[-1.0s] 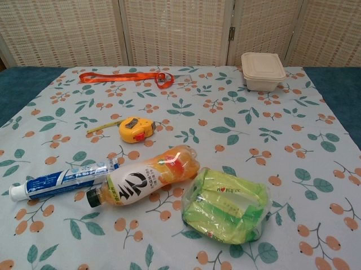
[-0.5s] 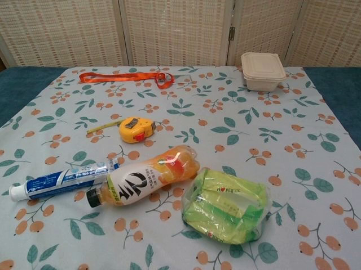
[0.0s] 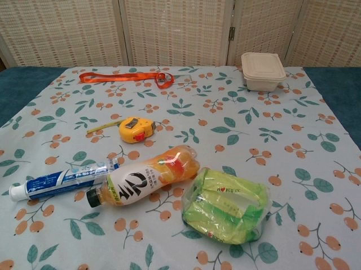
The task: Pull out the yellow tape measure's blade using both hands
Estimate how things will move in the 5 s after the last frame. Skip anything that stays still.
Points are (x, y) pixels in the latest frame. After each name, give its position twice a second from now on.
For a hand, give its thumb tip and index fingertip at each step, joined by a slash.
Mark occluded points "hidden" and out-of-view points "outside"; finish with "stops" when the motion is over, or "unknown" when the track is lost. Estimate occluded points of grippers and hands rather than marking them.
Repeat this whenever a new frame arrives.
yellow tape measure: (136, 129) (136, 129) (136, 129) (136, 129) (136, 129) (142, 121) (175, 107) (195, 103) (203, 102) (206, 103) (201, 105)
left robot hand: outside (68, 117)/(100, 73) (106, 134)/(137, 99) (121, 140)/(148, 108) (124, 142)/(143, 119) (133, 135)/(147, 110) (165, 125)/(180, 91) (184, 123)/(199, 85) (192, 123)/(208, 83) (195, 125)/(210, 85) (189, 125)/(205, 87)
right robot hand: outside outside outside outside outside outside (349, 75)/(325, 59) (268, 90)/(256, 76) (242, 96)/(233, 84) (235, 97)/(227, 86) (234, 104)/(226, 93)

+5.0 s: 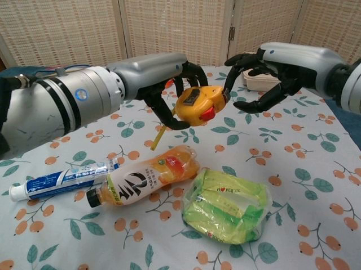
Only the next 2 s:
yellow tape measure: (201, 105) (197, 108) (179, 109) (143, 108) (120, 106)
left robot hand: (189, 125)/(205, 87) (187, 128)/(202, 90) (169, 128)/(185, 93) (133, 125)/(149, 92) (111, 123)/(125, 91)
right robot hand: (234, 104)/(226, 93) (234, 107)/(236, 102) (245, 105)/(247, 100) (295, 89)/(296, 83) (360, 63)/(360, 56)

